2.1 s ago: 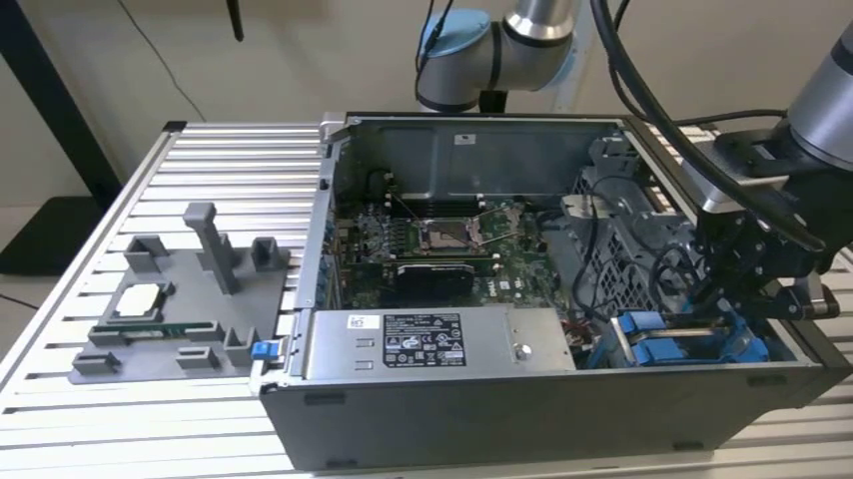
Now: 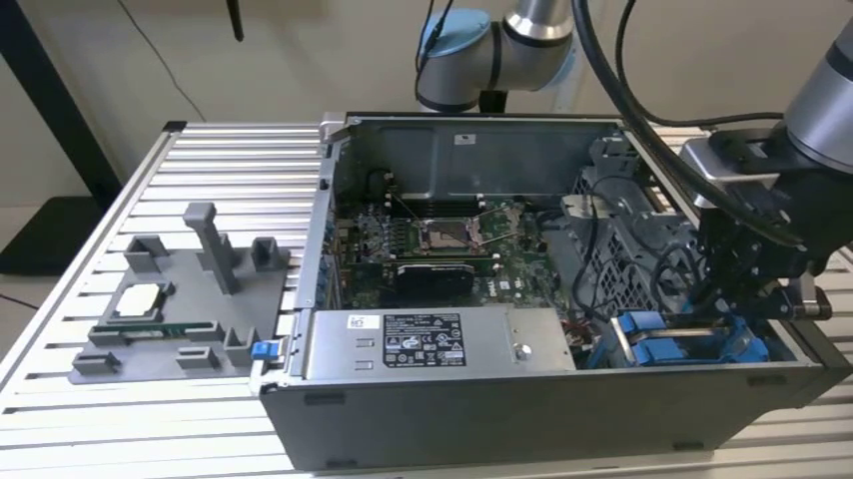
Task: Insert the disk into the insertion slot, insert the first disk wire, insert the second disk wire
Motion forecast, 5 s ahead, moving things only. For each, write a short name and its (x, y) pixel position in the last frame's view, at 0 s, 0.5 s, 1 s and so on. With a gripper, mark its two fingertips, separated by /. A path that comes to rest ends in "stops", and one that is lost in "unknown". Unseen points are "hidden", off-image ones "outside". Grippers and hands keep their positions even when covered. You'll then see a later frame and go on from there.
gripper: (707, 309)/(707, 309) (705, 312)/(705, 312) (690, 266)/(734, 348) (697, 257)/(743, 339) (703, 245)/(752, 328) (706, 233)/(757, 315) (707, 226)/(757, 306) (714, 222)/(765, 301) (721, 217)/(773, 296) (728, 214)/(781, 292) (730, 213)/(784, 291)

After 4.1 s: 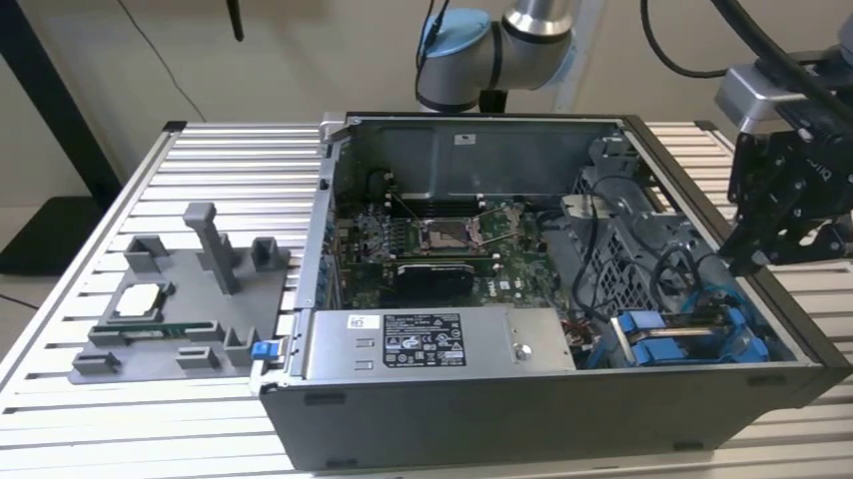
gripper: (723, 216)/(775, 295) (729, 214)/(782, 291) (729, 213)/(784, 291) (728, 213)/(787, 290) (729, 213)/(791, 290) (727, 214)/(792, 290) (725, 215)/(794, 291) (722, 216)/(794, 292) stops

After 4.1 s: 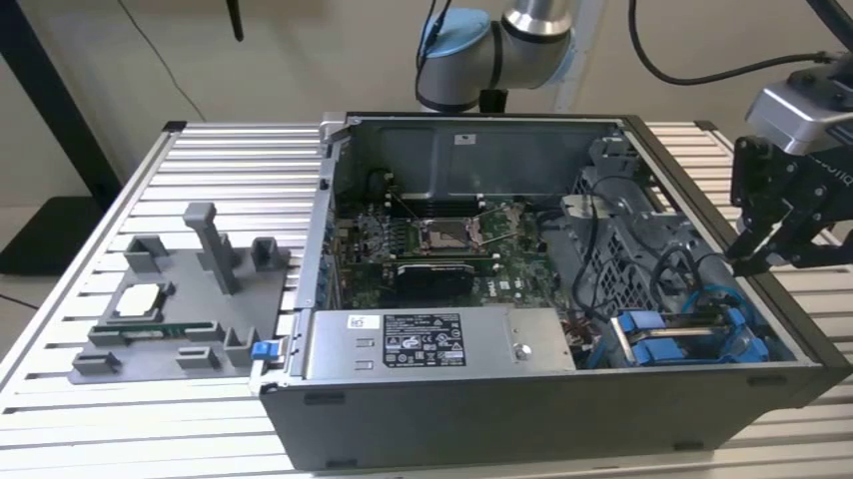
gripper: (722, 218)/(796, 294) (723, 220)/(797, 296) (733, 238)/(779, 286) (749, 266)/(749, 266) (749, 266)/(749, 266) (749, 266)/(749, 266) (749, 266)/(749, 266) (725, 223)/(800, 299) (728, 230)/(809, 305) stops

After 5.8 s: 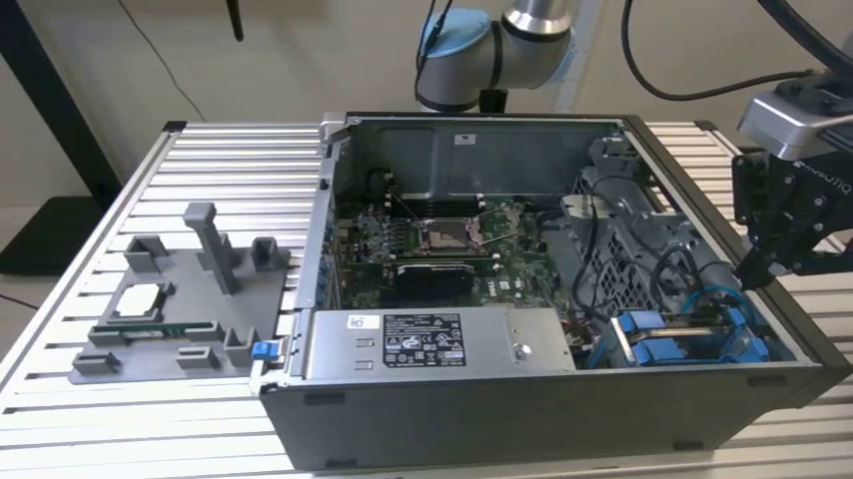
black disk cable: (690, 274) (690, 272) (687, 269) (684, 264) (680, 259) (676, 254) (665, 253) (654, 252) (643, 250) stops
gripper: (754, 279)/(754, 279) (752, 279)/(752, 279) (751, 272)/(751, 272) (752, 262)/(752, 262) (751, 251)/(751, 251) (743, 244)/(743, 244) (720, 245)/(720, 245) (694, 246)/(694, 246) (679, 247)/(679, 247) (679, 249)/(679, 249) (681, 258)/(681, 258)

